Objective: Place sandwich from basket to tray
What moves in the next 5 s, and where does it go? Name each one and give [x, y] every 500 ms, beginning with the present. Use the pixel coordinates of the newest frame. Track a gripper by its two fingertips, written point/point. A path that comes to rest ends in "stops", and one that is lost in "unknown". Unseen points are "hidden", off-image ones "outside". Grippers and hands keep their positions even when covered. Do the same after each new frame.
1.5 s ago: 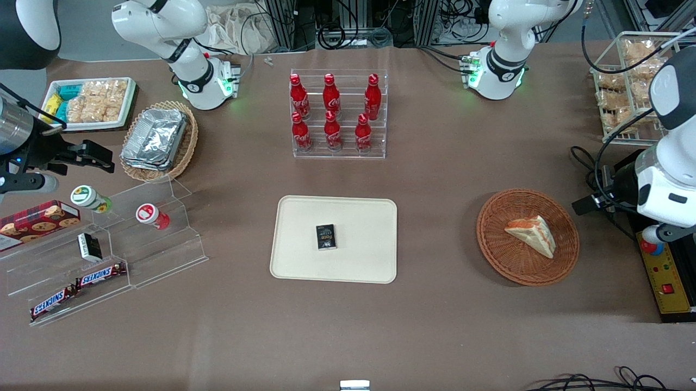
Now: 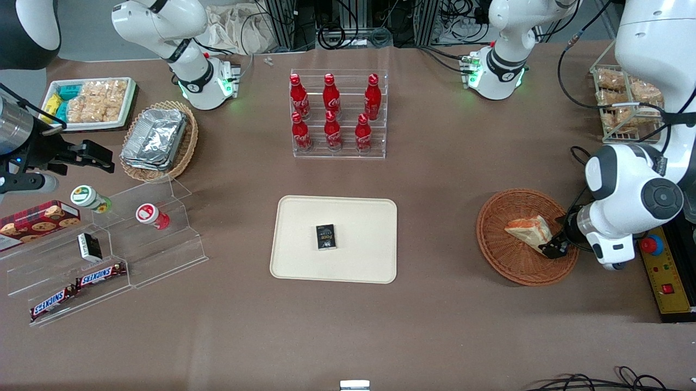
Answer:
wrapped triangular sandwich: [532, 235] [532, 235] [532, 235] [535, 235] [531, 233] [495, 233] [418, 238] hidden hidden hidden [376, 248]
gripper: [550, 253]/[563, 227] [544, 247]/[557, 222] [537, 245]/[548, 220] [536, 242]/[541, 233] [554, 236]/[559, 230] [483, 236]/[490, 232] [407, 245]/[414, 243] [375, 243]/[381, 242] [375, 246]/[381, 245] [370, 249]/[397, 247] [451, 229]/[490, 217]

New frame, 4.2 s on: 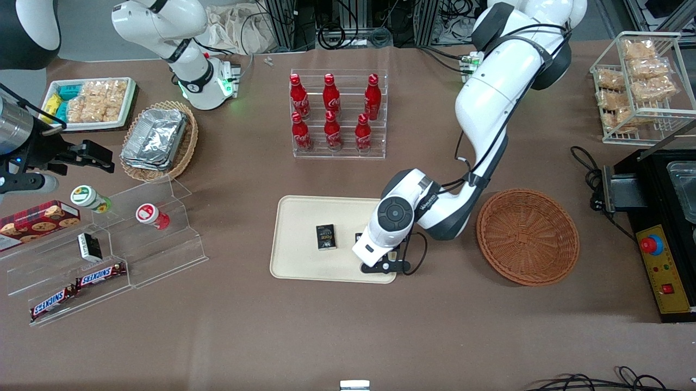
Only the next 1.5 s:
gripper: [371, 249]/[385, 248] [396, 245]/[431, 239] [493, 210]/[533, 197] [584, 191]/[628, 183]

